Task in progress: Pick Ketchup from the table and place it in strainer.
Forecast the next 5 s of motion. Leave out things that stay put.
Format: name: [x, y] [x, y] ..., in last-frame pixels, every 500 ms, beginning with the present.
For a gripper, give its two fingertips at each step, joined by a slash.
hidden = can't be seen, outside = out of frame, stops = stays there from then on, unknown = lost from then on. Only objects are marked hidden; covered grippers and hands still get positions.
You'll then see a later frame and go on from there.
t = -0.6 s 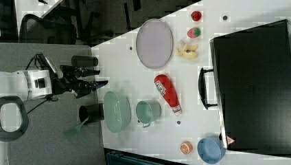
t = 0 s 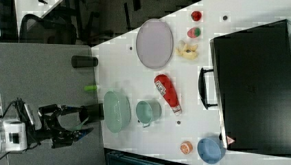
red ketchup bottle: [168, 93] [168, 93] [168, 93] [168, 93] [168, 93] [167, 92] [157, 93] [136, 94] [95, 92] [96, 97] [97, 102]
black two-finger gripper: [83, 109]/[93, 129] [108, 101]/[117, 113] [134, 93]/[140, 97] [154, 89]/[159, 89] [167, 92]/[174, 91] [171, 93]/[177, 93] [163, 94]/[168, 94] [142, 95]/[147, 95] [104, 95]/[109, 94] [103, 100]/[108, 100] [103, 105]/[108, 105]

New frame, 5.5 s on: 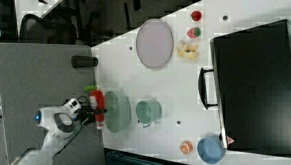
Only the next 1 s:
red ketchup bottle: [97, 108] [106, 110] [114, 112]
black two-finger gripper: [103, 110]/[107, 111] [97, 105]/[103, 107] [91, 100]/[100, 104]

